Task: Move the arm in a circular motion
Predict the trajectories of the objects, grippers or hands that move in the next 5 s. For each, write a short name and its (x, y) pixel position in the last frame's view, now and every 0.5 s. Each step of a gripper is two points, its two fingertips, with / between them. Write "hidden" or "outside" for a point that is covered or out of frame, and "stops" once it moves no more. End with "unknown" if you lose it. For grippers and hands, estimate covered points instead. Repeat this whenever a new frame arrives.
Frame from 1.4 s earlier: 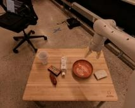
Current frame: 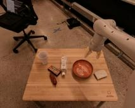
robot's right gripper: (96, 58)/(83, 57) (91, 55)/(79, 56) (84, 54)/(72, 56) (77, 55)/(65, 58) (76, 57)/(64, 60) (77, 55)/(66, 59) (79, 55)/(67, 59) (78, 54)/(67, 59) (76, 54)/(65, 60) (76, 53)/(65, 60) (77, 54)/(66, 61)

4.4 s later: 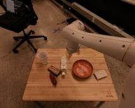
robot's right gripper: (76, 54)/(66, 60) (77, 54)/(67, 61) (77, 53)/(66, 61) (76, 53)/(66, 62) (75, 54)/(66, 63) (73, 53)/(64, 62) (72, 52)/(64, 61) (72, 54)/(64, 63) (81, 59)/(72, 67) (90, 62)/(78, 69) (99, 62)/(87, 68)

